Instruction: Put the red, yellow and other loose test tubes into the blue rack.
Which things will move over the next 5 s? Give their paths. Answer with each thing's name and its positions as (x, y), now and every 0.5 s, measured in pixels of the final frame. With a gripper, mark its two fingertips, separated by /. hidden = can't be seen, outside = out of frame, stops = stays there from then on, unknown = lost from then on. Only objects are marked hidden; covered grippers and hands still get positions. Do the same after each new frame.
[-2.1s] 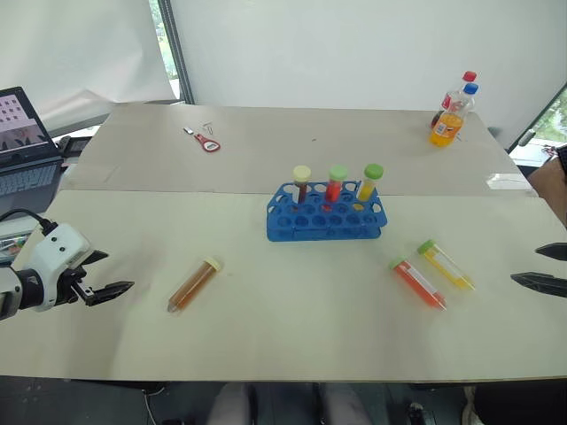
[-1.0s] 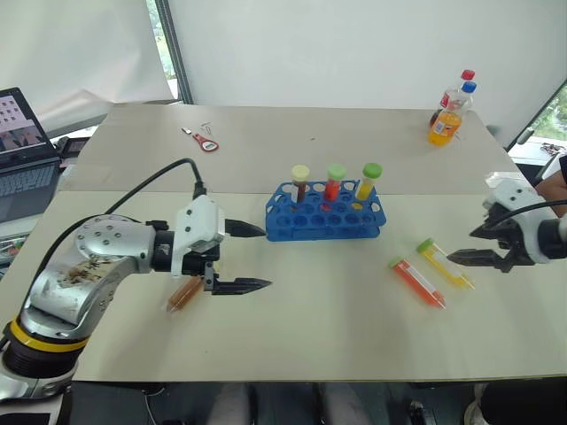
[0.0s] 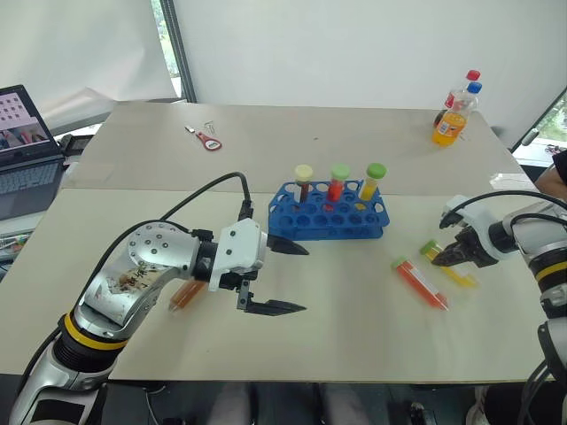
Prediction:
yellow test tube with green cap: (447, 265) (396, 206) (381, 194) (373, 191) (373, 201) (374, 209) (374, 209) (374, 209) (374, 209) (374, 209) hidden
red test tube with green cap: (419, 283) (419, 283) (419, 283) (419, 283) hidden hidden (419, 283) (416, 281) (394, 250) (350, 182) (340, 188)
left gripper: (310, 253)/(307, 308) (296, 229)/(306, 274) (298, 228)/(306, 276) (298, 226)/(306, 274) (301, 216)/(314, 262) (304, 218)/(316, 263) (310, 242)/(312, 291) (312, 263)/(307, 317) (297, 248)/(298, 298) (272, 223)/(283, 266) (276, 222)/(289, 261)
right gripper: (444, 251)/(431, 262) (392, 195)/(382, 203) (385, 180)/(369, 184) (380, 178)/(363, 181) (377, 187)/(358, 187) (404, 213)/(379, 225) (428, 246)/(400, 268) (416, 264)/(396, 281) (394, 237)/(378, 248) (360, 170)/(338, 174) (351, 177)/(330, 180)

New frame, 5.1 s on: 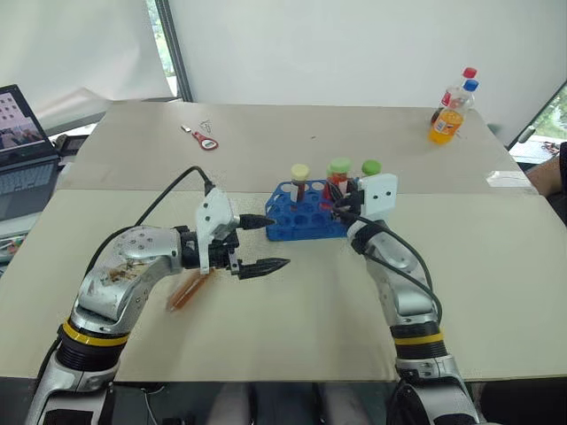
yellow test tube with green cap: hidden hidden (374, 209) (376, 209) (379, 209) (381, 209) stops
red test tube with green cap: (338, 189) (335, 201) (336, 210) (339, 210) (342, 211) (345, 211) stops
brown test tube with cream cap: (194, 285) (194, 285) (194, 285) (194, 285) (194, 285) (223, 265) (269, 232) (315, 200) (325, 194) (321, 206) (313, 212)
left gripper: (276, 221)/(291, 260) (271, 210)/(289, 247) (251, 205)/(270, 240) (229, 238)/(246, 262) (207, 271)/(222, 283) (232, 254)/(244, 264) (274, 220)/(287, 230) (317, 185)/(331, 195) (326, 180)/(340, 189) (319, 193)/(337, 206) (273, 208)/(289, 236)
right gripper: (349, 179)/(328, 182) (346, 192)/(319, 191) (355, 198)/(317, 205) (344, 220)/(320, 244) (333, 241)/(322, 283) (344, 243)/(333, 285) (371, 234)/(351, 273) (398, 226)/(370, 260) (410, 221)/(377, 253) (417, 212)/(381, 242) (433, 204)/(400, 236)

